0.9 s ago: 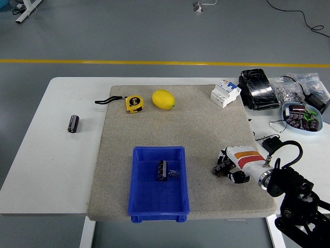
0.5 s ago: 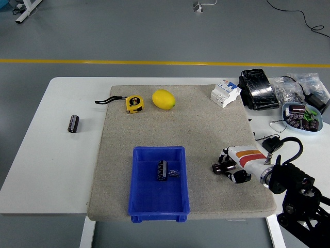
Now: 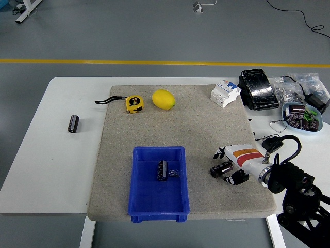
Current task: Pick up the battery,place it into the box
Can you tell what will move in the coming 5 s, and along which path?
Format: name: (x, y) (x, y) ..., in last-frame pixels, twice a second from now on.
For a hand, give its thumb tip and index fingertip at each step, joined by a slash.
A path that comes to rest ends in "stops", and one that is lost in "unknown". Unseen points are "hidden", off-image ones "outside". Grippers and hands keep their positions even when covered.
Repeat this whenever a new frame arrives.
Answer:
black cylindrical battery: (222, 168) (218, 168) (217, 168) (217, 168) (217, 168) (217, 168) (218, 168) (217, 166) (213, 158) (194, 152) (172, 177)
white five-fingered robot hand: (224, 179)/(214, 158) (222, 178)/(212, 159) (221, 181)/(208, 157) (220, 181)/(206, 159) (218, 178)/(208, 164) (218, 174)/(210, 166) (219, 174)/(211, 166) (219, 172)/(211, 164) (215, 165)/(206, 155) (196, 158)/(186, 147) (177, 183)/(158, 166)

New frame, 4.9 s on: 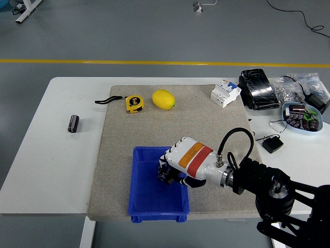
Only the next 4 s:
black cylindrical battery: (172, 175) (171, 184) stops
white five-fingered robot hand: (177, 179)/(161, 166) (175, 199)/(144, 162) (169, 179)/(144, 138) (200, 141)/(197, 105) (236, 111)/(245, 81) (281, 112)/(268, 89) (285, 115)/(270, 89) (284, 116)/(269, 89) (280, 117)/(266, 92)

